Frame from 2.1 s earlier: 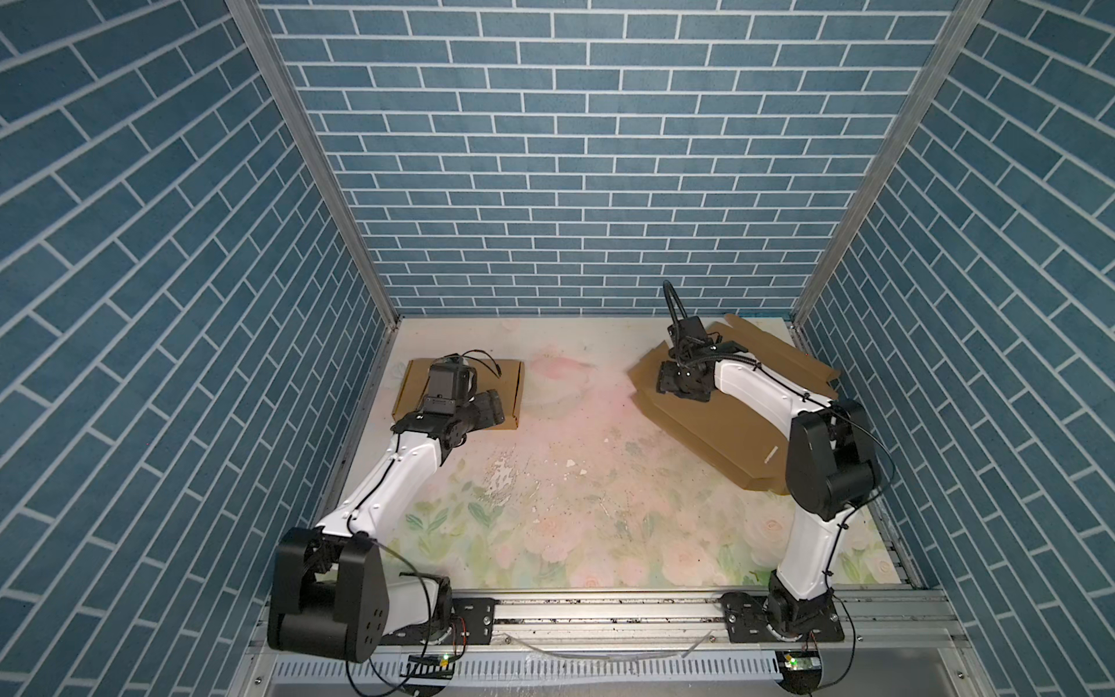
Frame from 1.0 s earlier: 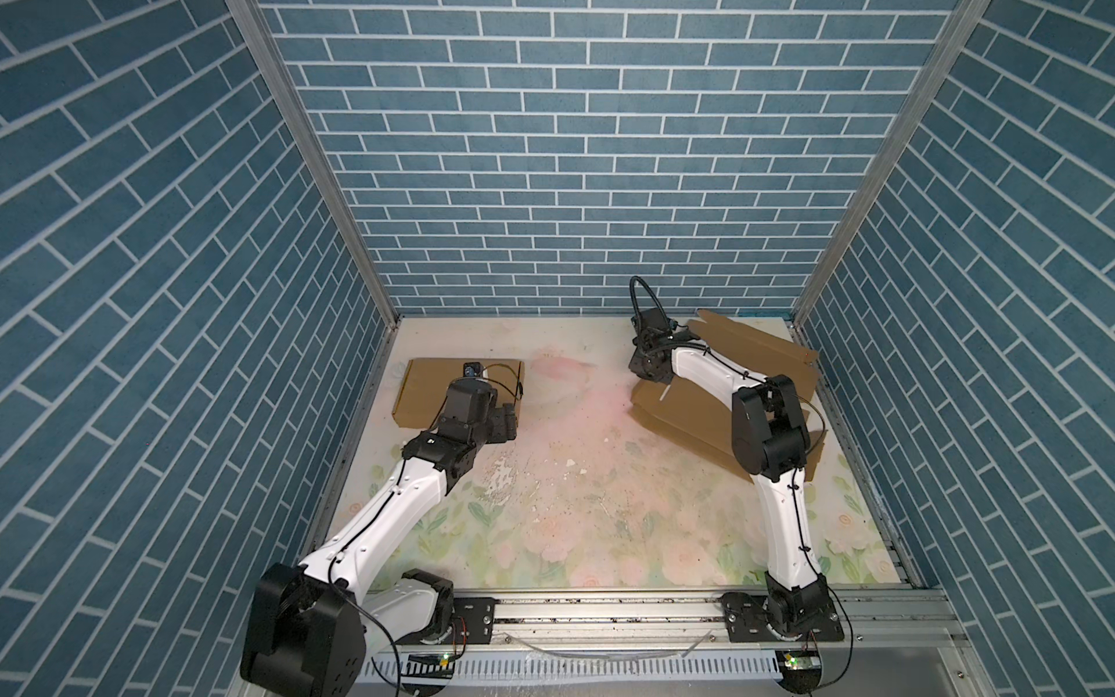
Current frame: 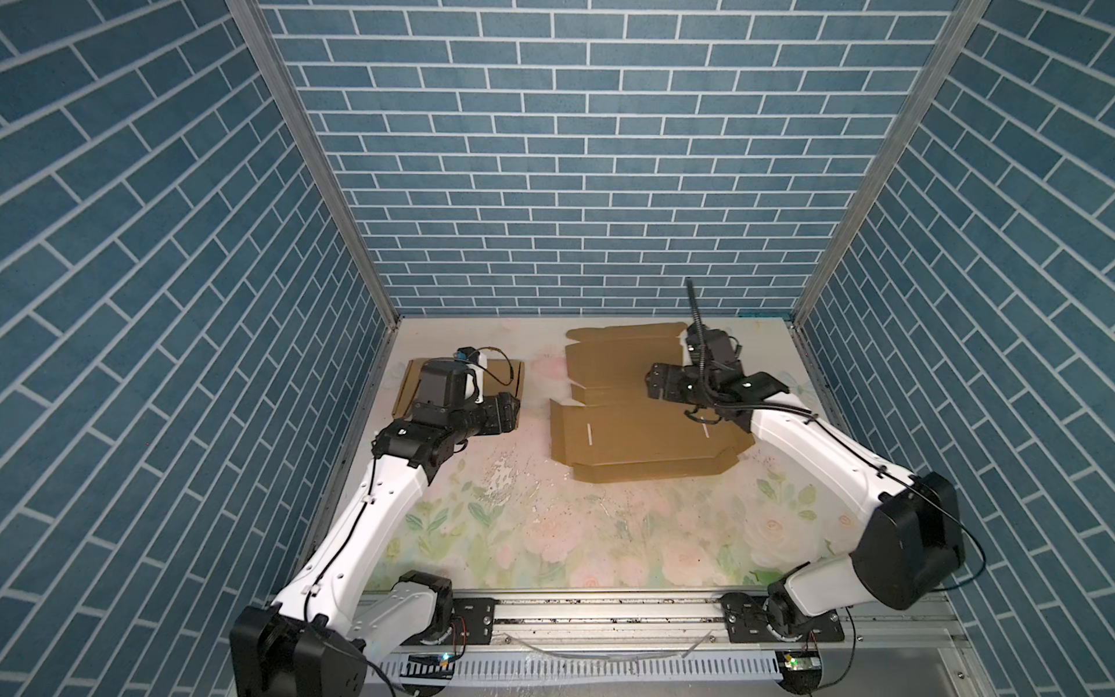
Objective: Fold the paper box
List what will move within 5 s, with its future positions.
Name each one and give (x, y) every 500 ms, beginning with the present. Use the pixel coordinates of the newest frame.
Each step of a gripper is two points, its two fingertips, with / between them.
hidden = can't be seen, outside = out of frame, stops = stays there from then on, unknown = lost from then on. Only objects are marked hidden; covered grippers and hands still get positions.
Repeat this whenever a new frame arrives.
unfolded cardboard box blank: (645, 404) (645, 404) (645, 404) (645, 404) (651, 398) (656, 394) (657, 396) (653, 404) (646, 411) (631, 443) (645, 448)
robot's left gripper: (486, 406)/(519, 403) (520, 439)/(550, 437) (534, 446)/(559, 442) (553, 444)/(561, 441) (581, 441)/(582, 441) (598, 443)/(598, 442) (603, 446)/(604, 446) (597, 446)/(607, 436) (563, 417)/(586, 407) (564, 415)/(590, 411) (593, 438)/(617, 440)
robot's right gripper: (646, 379)/(685, 384) (706, 402)/(736, 418) (715, 425)/(740, 445) (700, 448)/(723, 472) (687, 452)/(703, 481) (692, 450)/(699, 469) (692, 451)/(695, 459) (695, 461)/(695, 462) (702, 464)/(703, 464) (712, 462)/(712, 462) (729, 443)/(730, 443)

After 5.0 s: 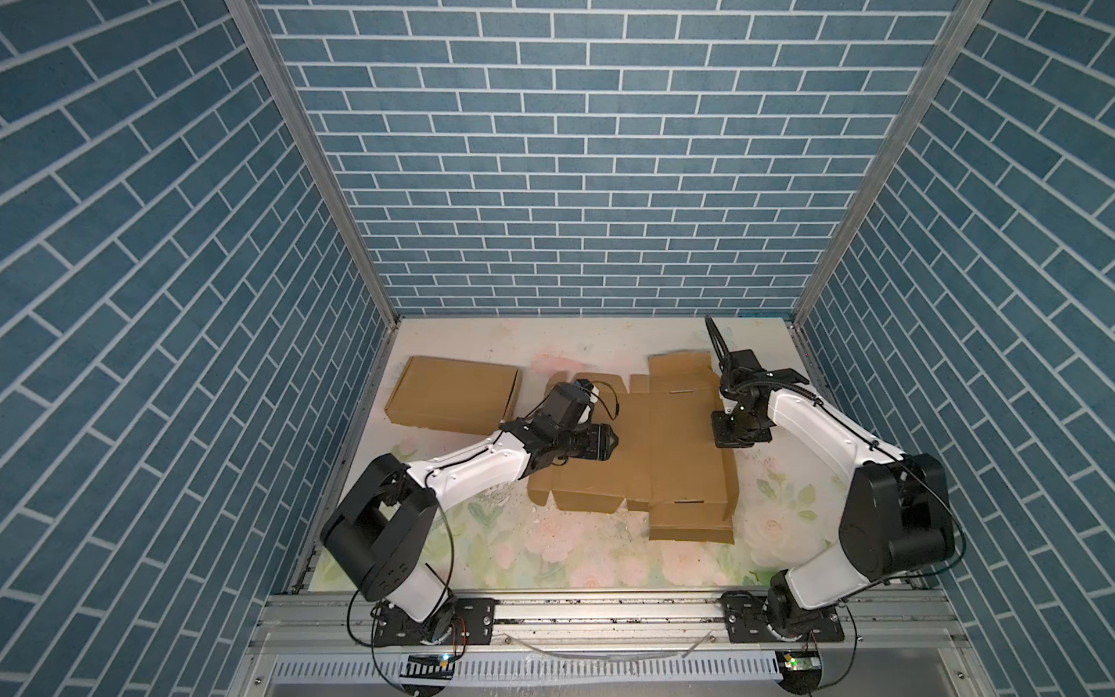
robot's left gripper: (593, 438)/(617, 440) (588, 465)/(608, 468) (592, 468)/(612, 470) (575, 419)/(600, 423) (536, 412)/(564, 410) (549, 384)/(579, 383) (587, 360)/(613, 360) (602, 364)/(620, 363) (572, 353)/(597, 354) (594, 371)/(613, 371) (520, 337)/(540, 336)
robot's right gripper: (729, 443)/(730, 443) (718, 438)/(725, 439) (712, 434)/(715, 435) (718, 396)/(719, 395) (680, 369)/(680, 368) (674, 380)/(674, 379) (665, 377)/(665, 376) (658, 376)/(659, 375) (657, 376)/(657, 376) stops

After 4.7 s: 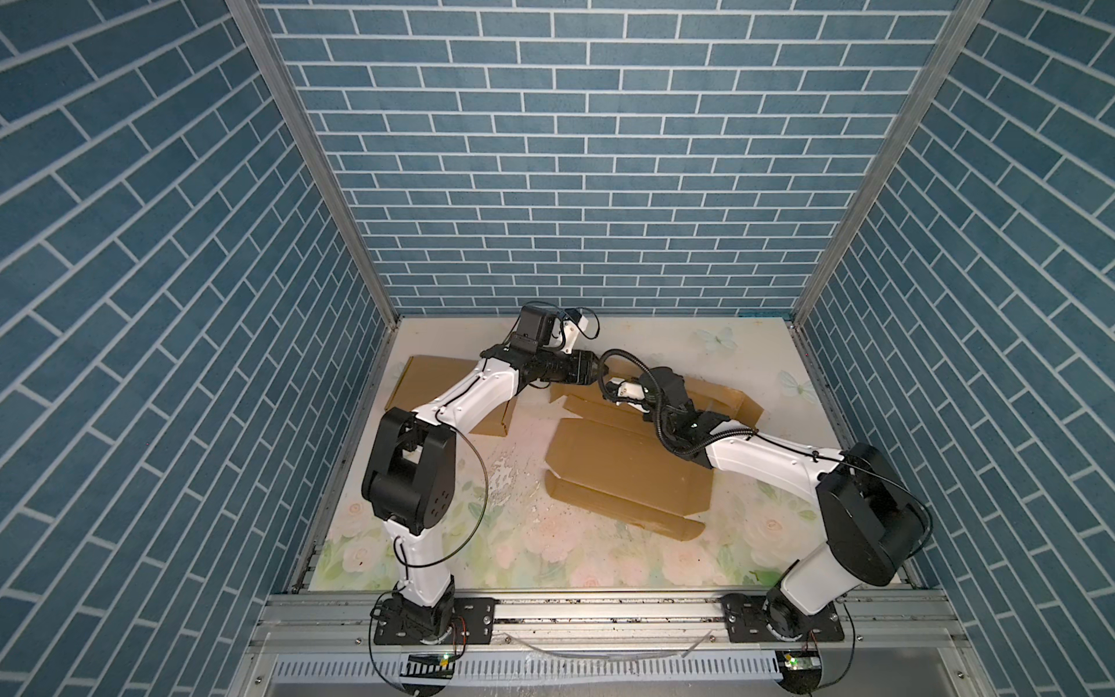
unfolded cardboard box blank: (643, 448) (645, 453) (648, 455) (650, 462) (651, 467) (648, 469) (643, 470) stops
robot's left gripper: (589, 369)/(607, 370) (519, 344)/(539, 343) (545, 374)/(565, 380) (561, 399)/(578, 407) (566, 413)/(583, 419) (573, 412)/(586, 418) (577, 408)/(588, 412) (576, 404)/(577, 404) (562, 414)/(579, 418) (564, 435)/(583, 438) (571, 439)/(576, 440)

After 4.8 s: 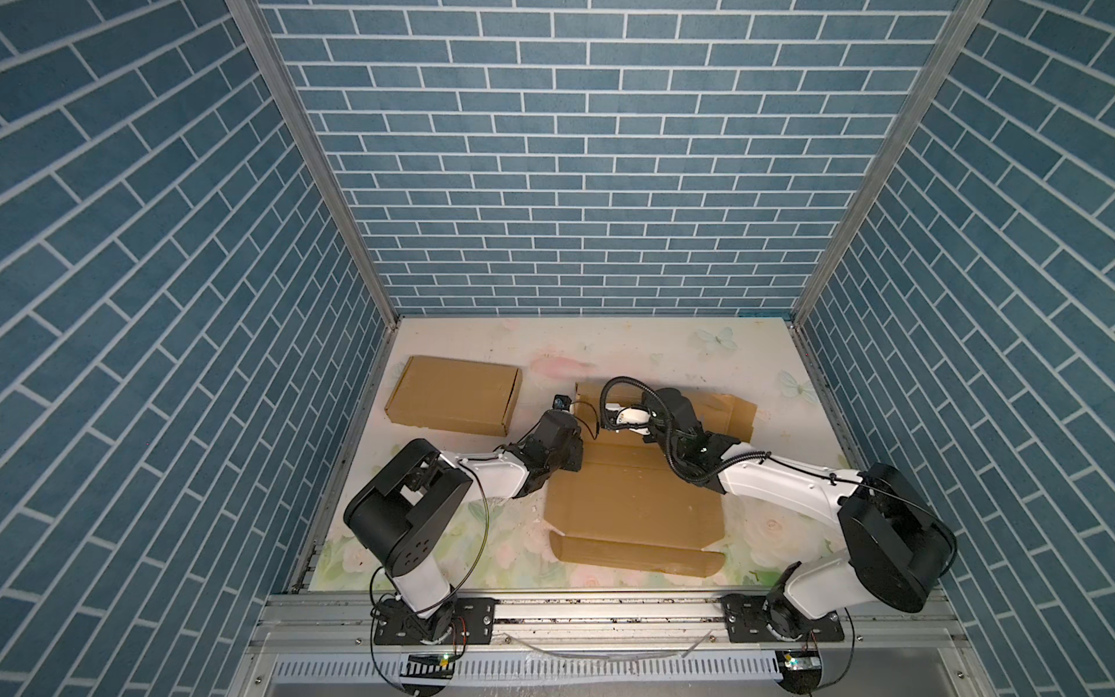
unfolded cardboard box blank: (643, 476) (639, 476) (634, 477) (632, 478) (630, 481) (628, 481) (625, 477) (625, 477) (624, 476) stops
robot's left gripper: (566, 442)/(580, 444) (570, 432)/(572, 432) (557, 434)/(580, 438) (565, 407)/(584, 411) (569, 404)/(573, 405) (564, 405)/(566, 405) (557, 412)/(559, 413) (555, 416)/(557, 416) (551, 416)/(553, 416) (547, 411)/(549, 411) (547, 407)/(549, 408)
robot's right gripper: (646, 395)/(646, 394) (647, 394)/(647, 394) (643, 397)/(643, 396) (638, 398)/(638, 397) (638, 399)/(639, 398) (623, 425)/(632, 397) (687, 393)/(707, 394) (678, 412)/(700, 420) (674, 400)/(689, 410) (722, 413)/(747, 406) (707, 416)/(713, 412)

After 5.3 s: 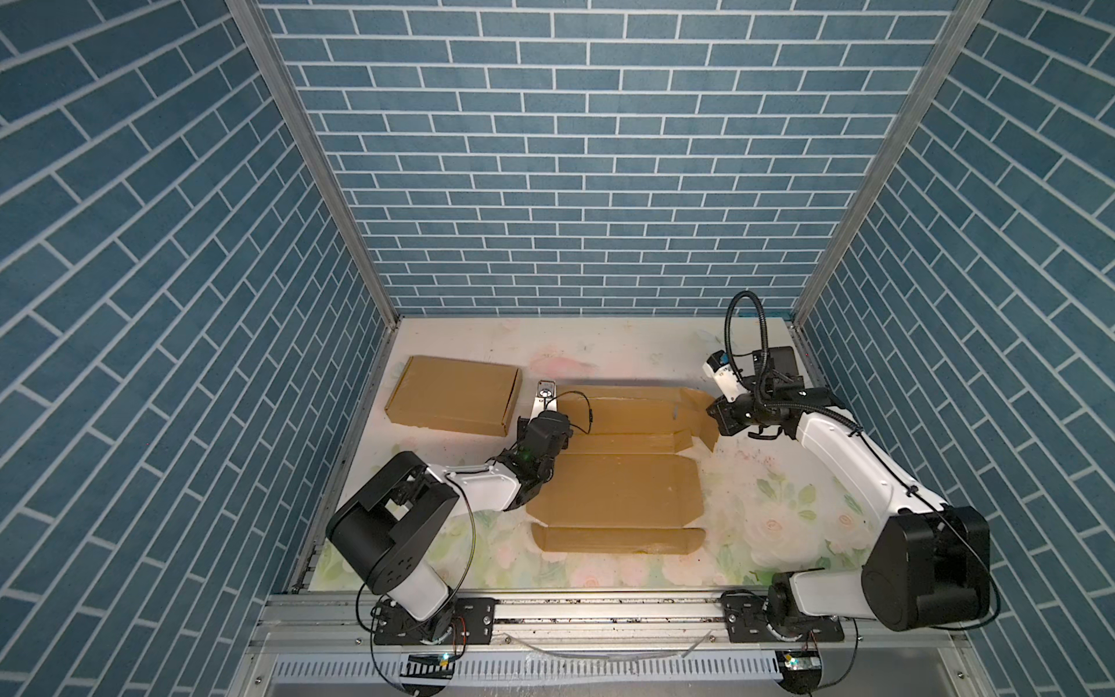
robot's right gripper: (708, 411)/(709, 410) (688, 412)/(689, 412) (684, 423)/(689, 422) (713, 433)/(730, 434) (695, 466)/(697, 466) (692, 477)/(693, 477) (708, 435)/(729, 438) (696, 427)/(712, 423) (696, 416)/(697, 415) (671, 429)/(672, 429) (668, 446)/(679, 442)

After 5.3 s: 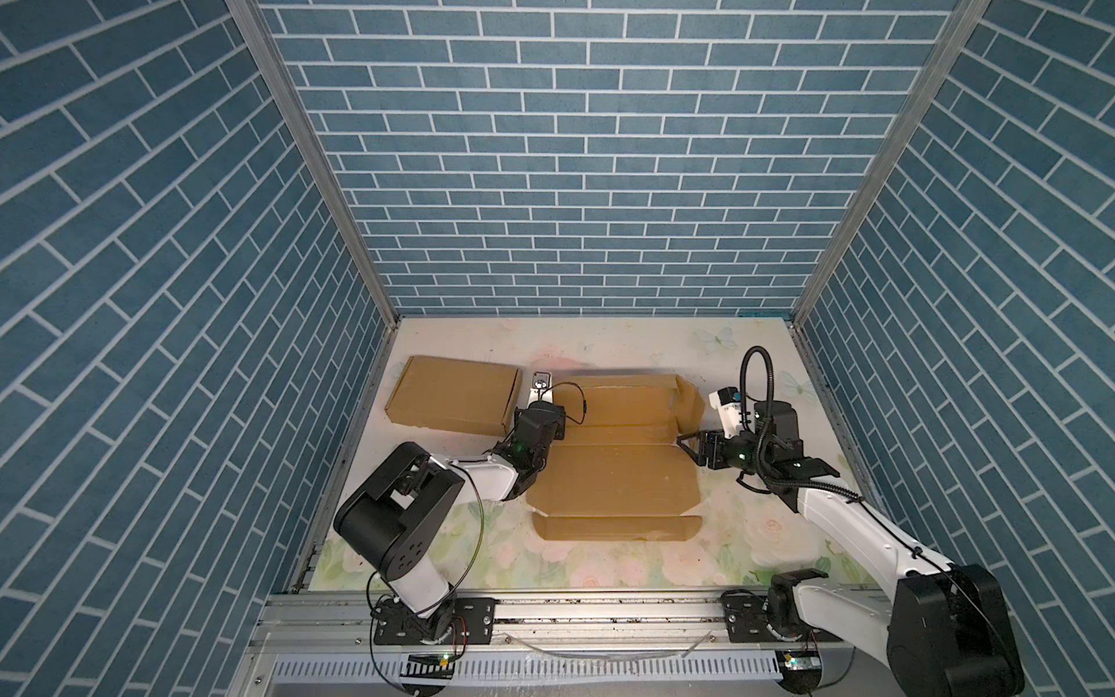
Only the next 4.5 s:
unfolded cardboard box blank: (615, 457) (617, 457) (615, 458) (613, 458) (617, 455) (628, 466) (639, 477) (652, 489) (647, 484) (641, 480)
robot's left gripper: (545, 400)/(547, 400) (546, 400)/(547, 400) (546, 400)/(547, 401) (545, 401)/(547, 401) (546, 400)/(548, 400) (547, 399)/(549, 399) (552, 406)/(554, 406) (546, 450)/(560, 450) (551, 438)/(580, 441) (573, 440)/(596, 445)
robot's right gripper: (679, 439)/(698, 438) (737, 380)/(750, 391) (697, 402)/(712, 407) (671, 429)/(690, 424) (667, 406)/(678, 402) (669, 394)/(671, 394) (683, 392)/(684, 392) (680, 421)/(681, 420) (666, 427)/(667, 425) (653, 430)/(663, 419)

